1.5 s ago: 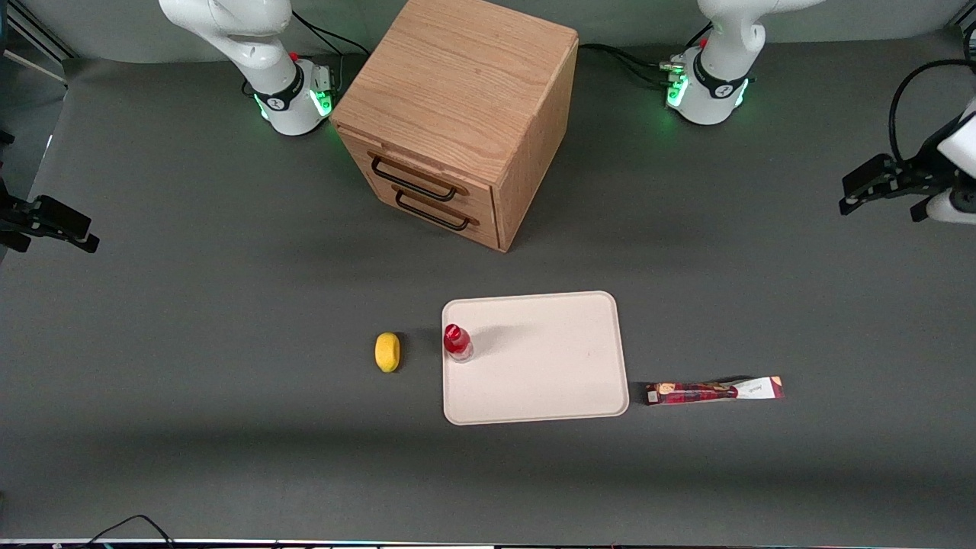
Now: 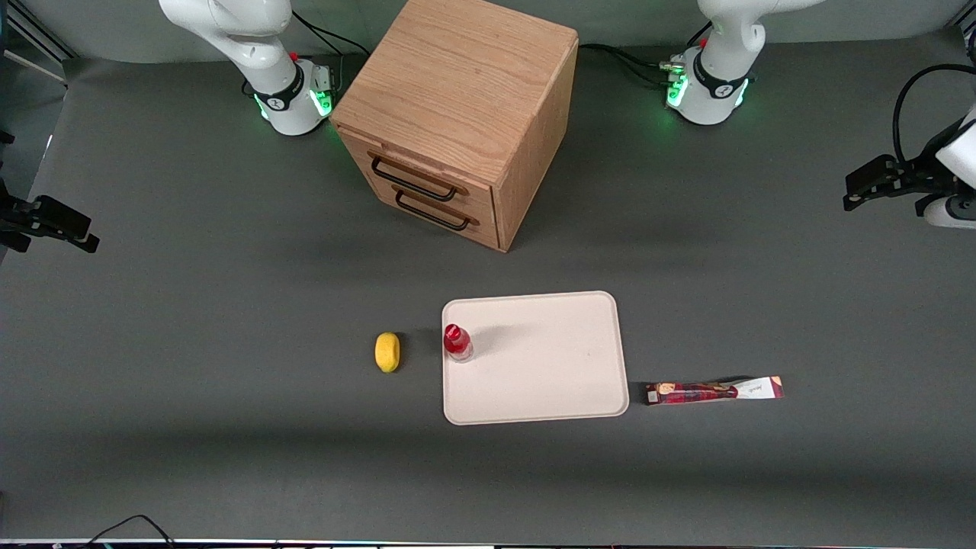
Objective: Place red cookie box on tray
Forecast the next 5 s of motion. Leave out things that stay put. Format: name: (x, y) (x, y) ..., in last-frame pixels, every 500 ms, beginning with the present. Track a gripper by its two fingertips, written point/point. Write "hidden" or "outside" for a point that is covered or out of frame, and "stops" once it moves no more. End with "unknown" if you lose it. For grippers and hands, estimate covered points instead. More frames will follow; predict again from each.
red cookie box: (714, 390) (714, 390) (714, 390) (714, 390) (714, 390) (714, 390) (714, 392) (715, 399) (702, 380) (659, 356) (613, 345)
gripper: (846, 207)/(911, 212) (832, 236)/(894, 241) (795, 319)/(849, 337) (762, 363)/(798, 408) (728, 371)/(750, 416) (702, 371)/(721, 414) (705, 383)/(717, 417) (709, 400)/(711, 405) (705, 385)/(708, 388) (652, 355)/(656, 356) (604, 346)/(608, 346)

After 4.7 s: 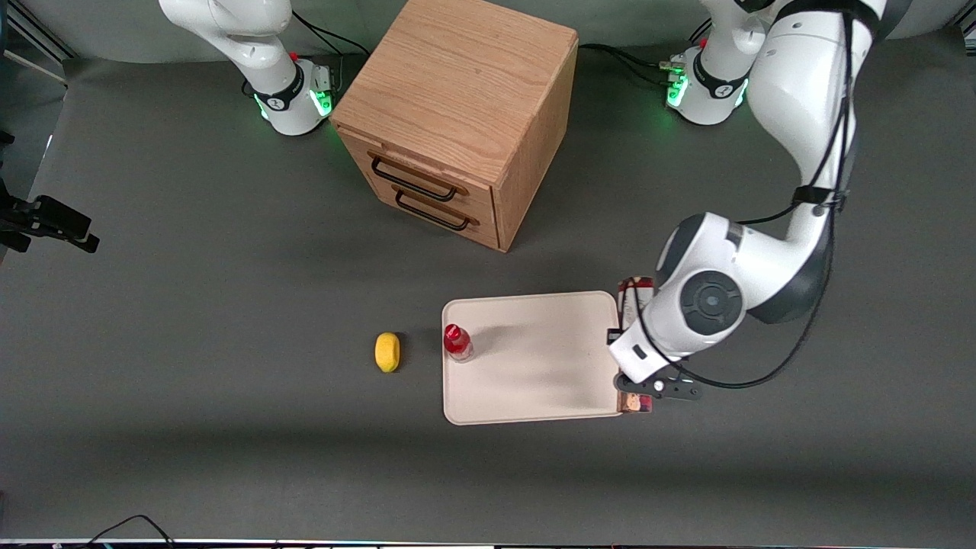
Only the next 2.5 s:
red cookie box: (636, 346) (605, 345) stops
gripper: (629, 348)/(633, 348) (599, 350)/(603, 349) (600, 348)/(604, 348) (598, 352)/(611, 351) (605, 368)/(650, 364) (739, 329)/(795, 322)

